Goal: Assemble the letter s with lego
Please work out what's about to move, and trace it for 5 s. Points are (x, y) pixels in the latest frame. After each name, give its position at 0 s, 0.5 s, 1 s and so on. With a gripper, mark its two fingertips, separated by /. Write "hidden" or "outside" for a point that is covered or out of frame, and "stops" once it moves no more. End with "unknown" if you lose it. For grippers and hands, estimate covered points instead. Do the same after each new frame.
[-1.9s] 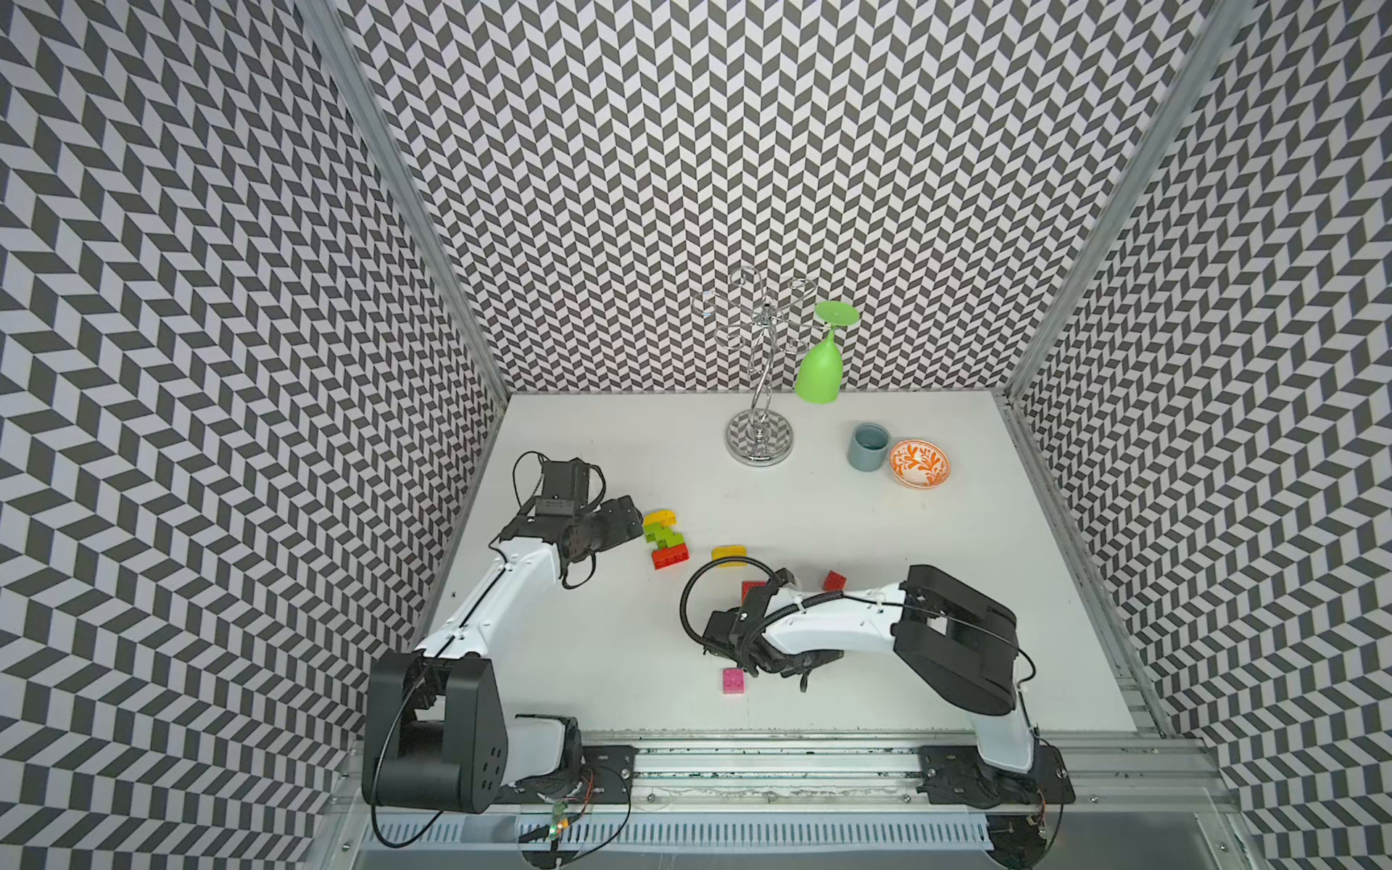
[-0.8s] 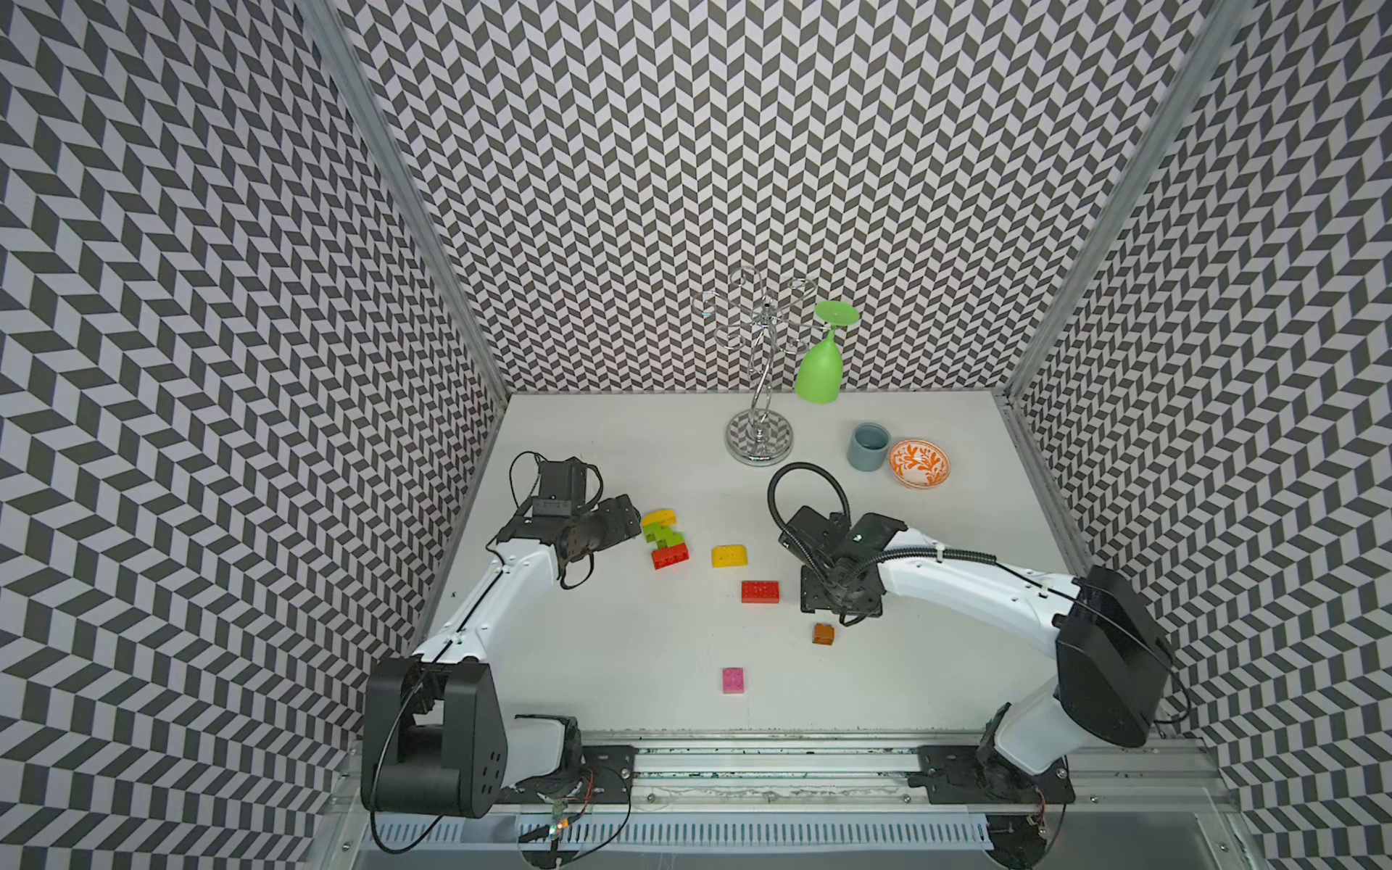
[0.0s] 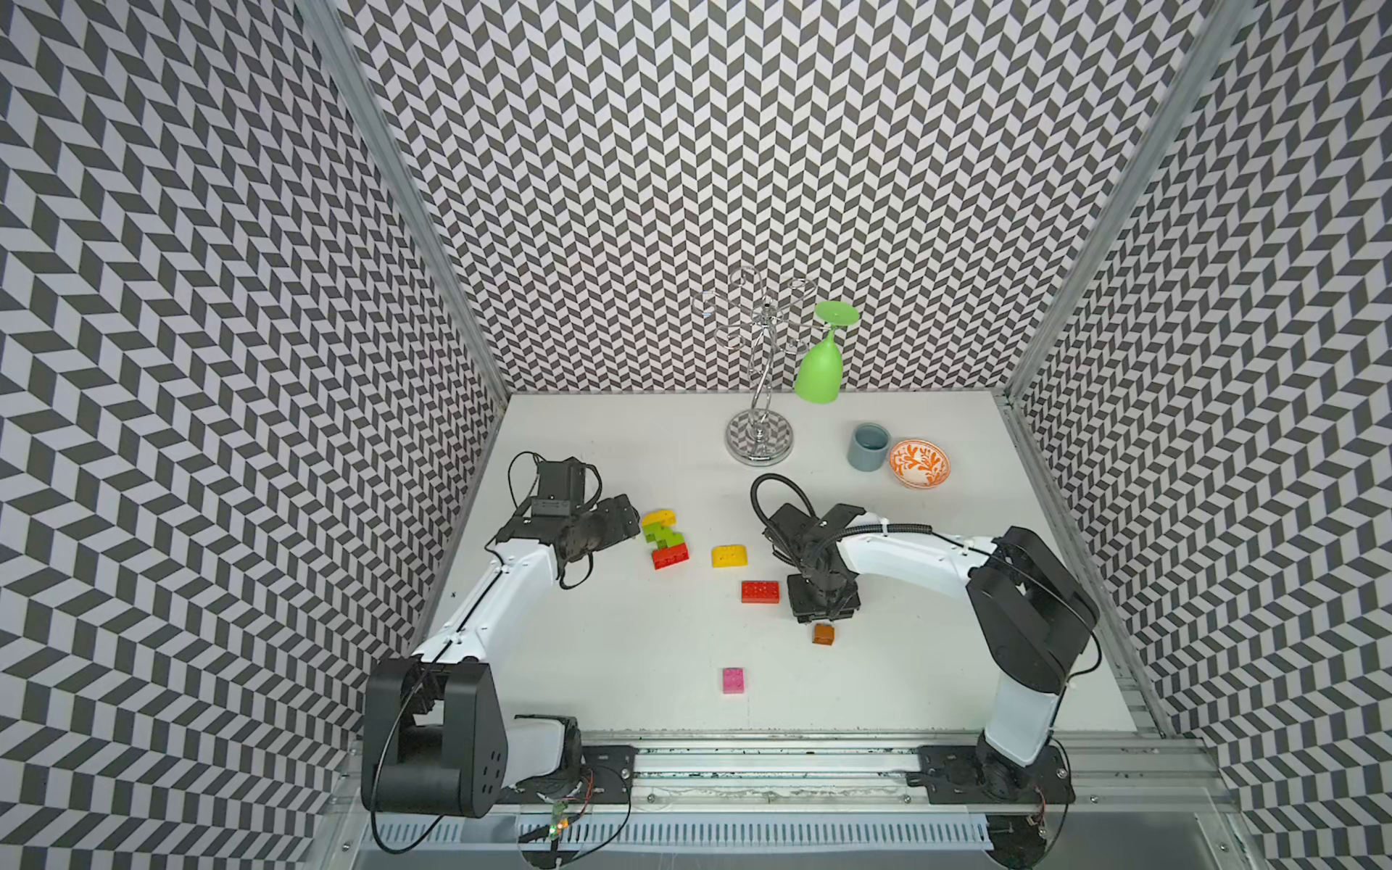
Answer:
right gripper: (800, 620)/(840, 618) (805, 626)/(842, 622) (809, 631)/(837, 629) (783, 613)/(803, 611) (790, 627)/(808, 622) (796, 640)/(814, 633) (799, 645)/(817, 636) (797, 637)/(816, 628) (799, 640)/(817, 629) (802, 642)/(819, 629) (795, 630)/(811, 617)

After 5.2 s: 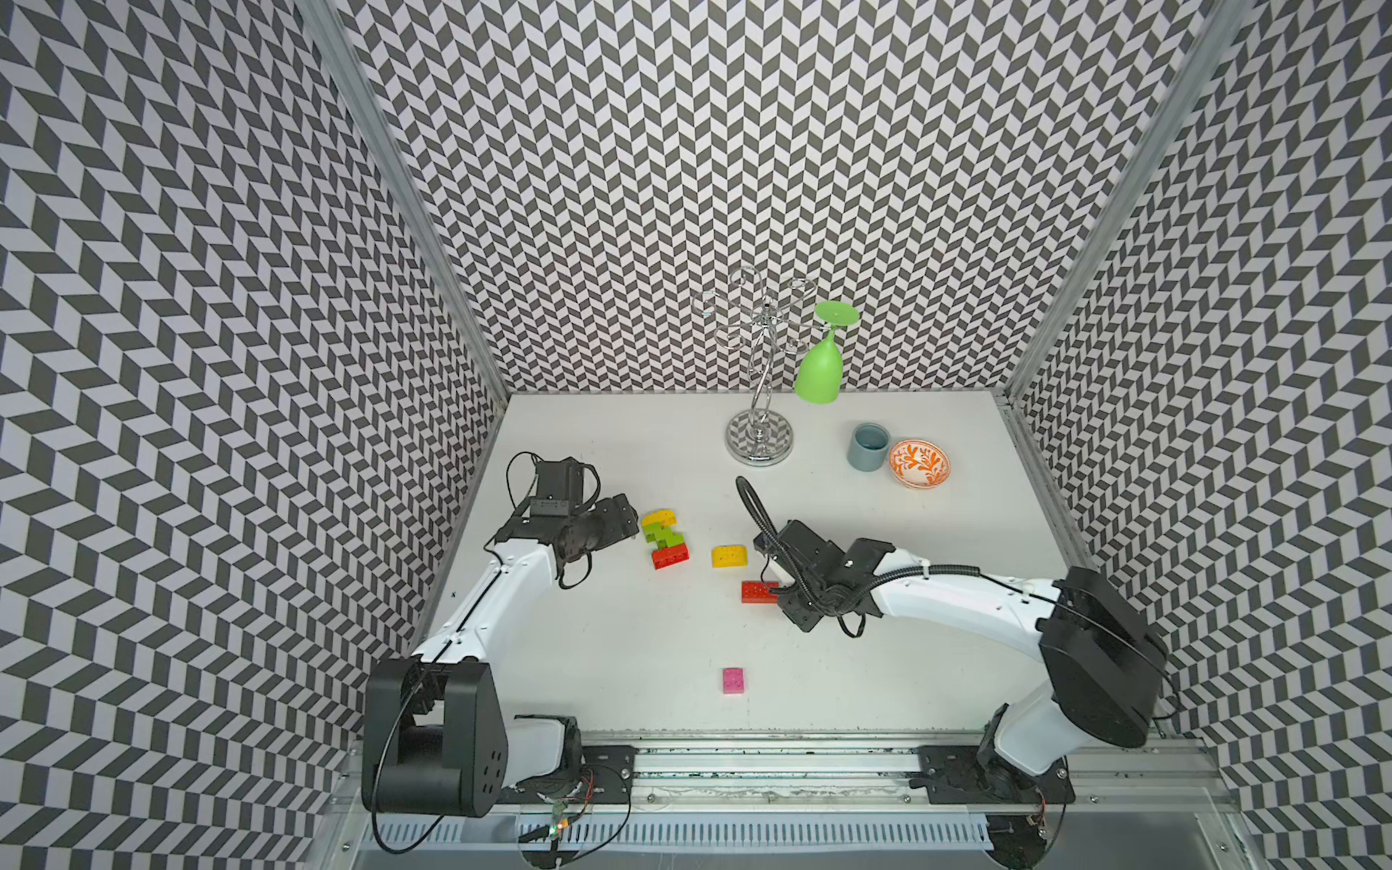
left gripper: (637, 533)/(633, 511) (637, 531)/(633, 509) (637, 531)/(633, 509) (637, 531)/(633, 509) (637, 531)/(633, 509) (637, 530)/(633, 509) (635, 529)/(631, 509) (635, 529)/(631, 509) (645, 534)/(640, 513) (702, 592)/(700, 566) (769, 689)/(772, 661)
right gripper: (792, 624)/(807, 611) (790, 611)/(792, 592) (784, 597)/(784, 577) (778, 600)/(778, 580) (775, 599)/(775, 578) (767, 593)/(767, 572) (764, 593)/(764, 570) (769, 602)/(770, 574) (799, 573)/(800, 533) (845, 510)/(840, 471) (842, 547)/(835, 508)

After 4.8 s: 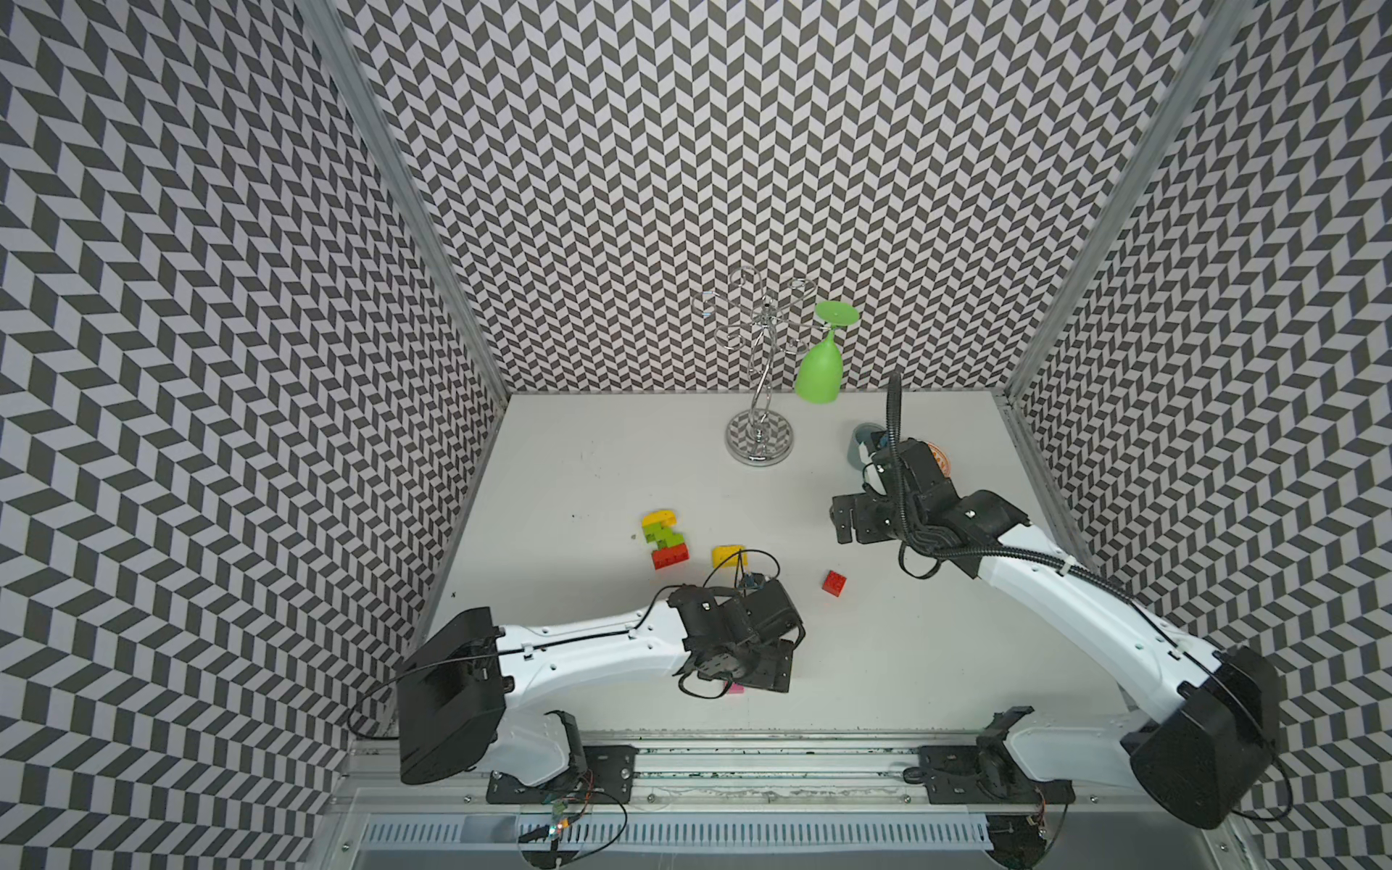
small pink brick: (733, 681) hidden hidden hidden (757, 629) stops
left gripper: (779, 687)/(783, 659) (749, 692)/(750, 666) (739, 681)/(740, 659) (750, 655)/(752, 633) (765, 635)/(767, 611) (716, 582)/(713, 557) (662, 556)/(657, 534) (648, 556)/(643, 535) stops
right gripper: (840, 542)/(833, 502) (848, 558)/(840, 520) (850, 563)/(842, 526) (850, 563)/(842, 526) (846, 562)/(841, 525) (846, 583)/(835, 550) (846, 593)/(828, 569) (842, 588)/(822, 574) (842, 580)/(818, 570) (831, 596)/(807, 598) (827, 605)/(805, 612)

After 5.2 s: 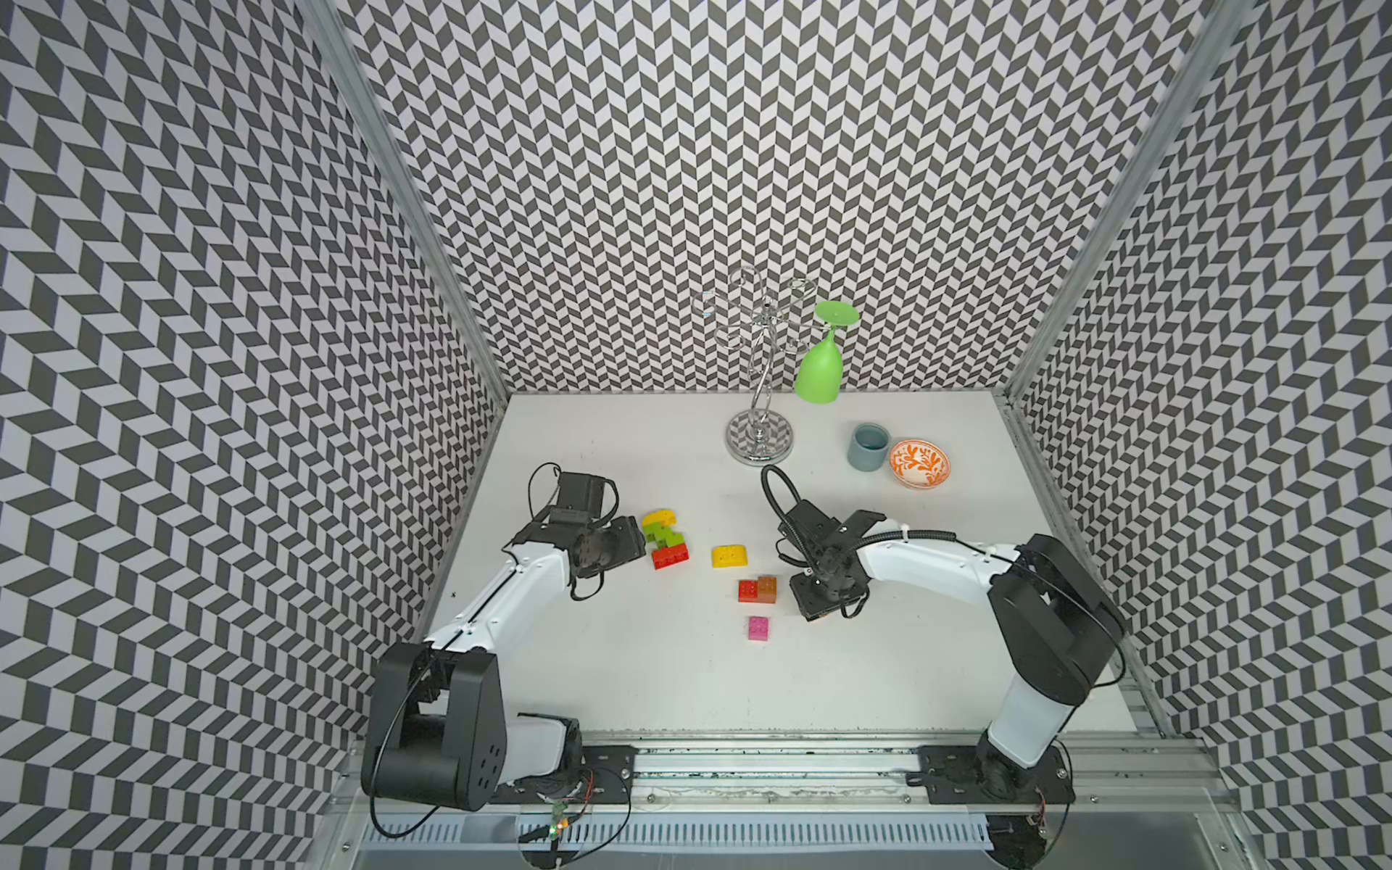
right gripper: (827, 607)/(805, 616) (829, 609)/(807, 618) (827, 607)/(807, 616) (781, 609)/(771, 626) (751, 619)/(747, 639) (748, 622)/(746, 641) (747, 618)/(745, 638) stops

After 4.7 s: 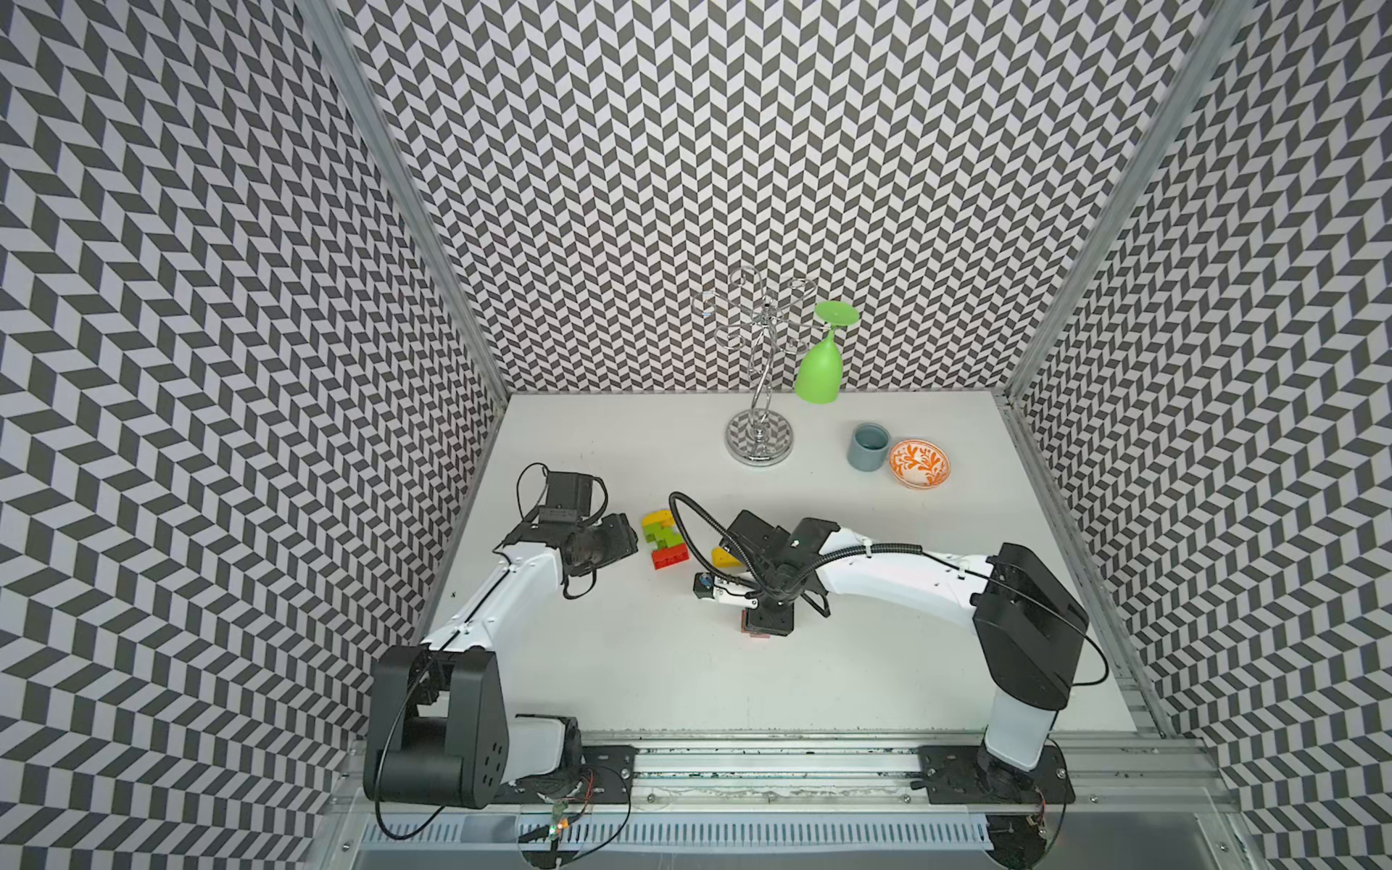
small red brick: (750, 622) (750, 622) (750, 622) (750, 624) (750, 597) (751, 560) (751, 569) stops
right gripper: (753, 609)/(753, 633) (755, 612)/(754, 638) (757, 616)/(755, 642) (758, 617)/(756, 640) (759, 592)/(757, 613) (760, 554)/(758, 576) (760, 561)/(758, 583) stops

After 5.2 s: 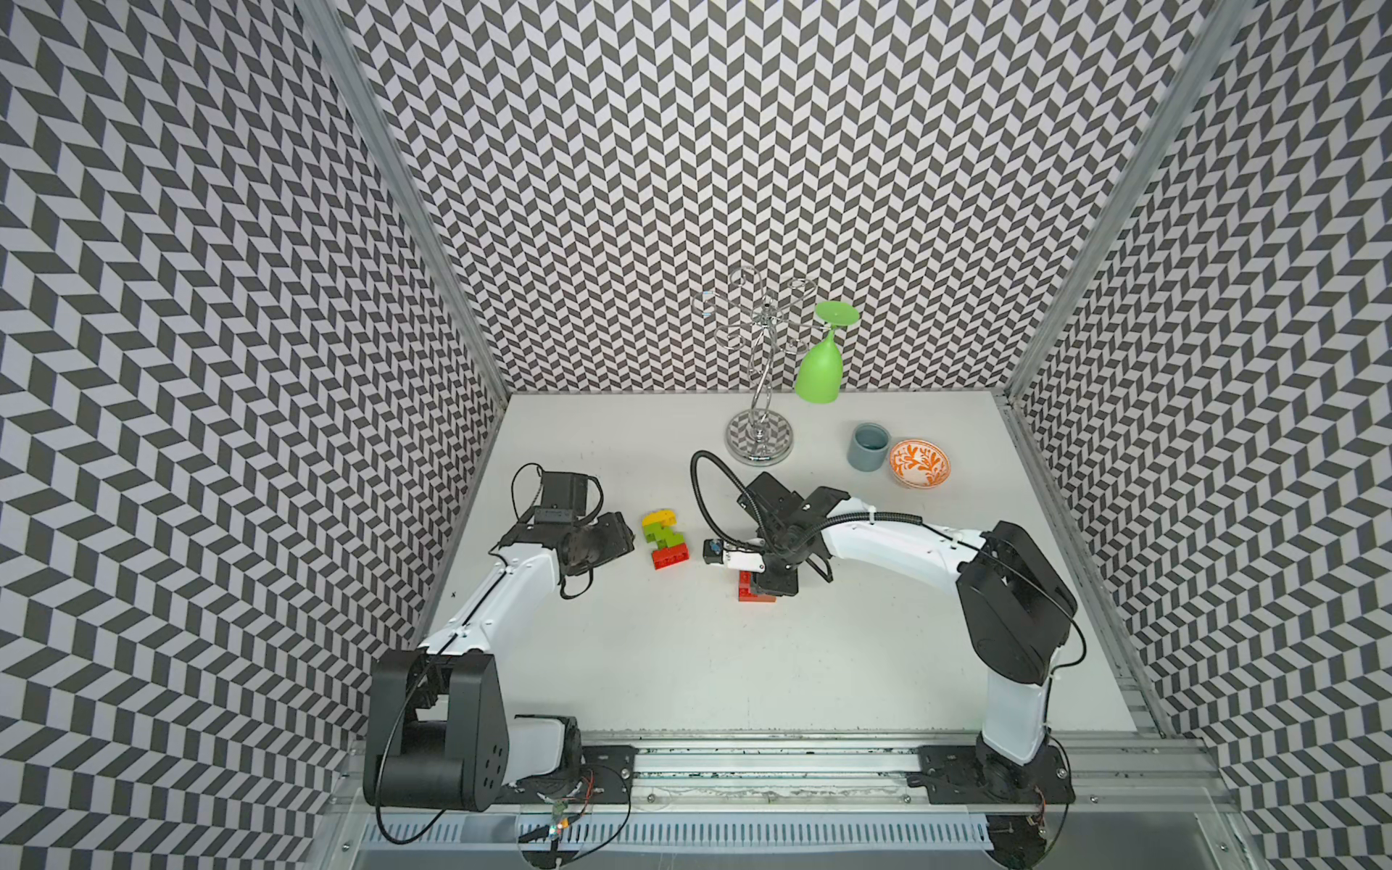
long yellow brick: hidden hidden (729, 555) (729, 555) (729, 555) (729, 555) (729, 555) hidden hidden (768, 642) (772, 663)
right gripper: (759, 570)/(757, 592) (773, 571)/(769, 593) (786, 572)/(782, 594) (791, 561)/(787, 584) (763, 526)/(759, 551) (714, 526)/(710, 552) (716, 538)/(713, 564) (716, 543)/(713, 565) (701, 546)/(699, 565) (769, 631)/(765, 653) (784, 659)/(779, 681)

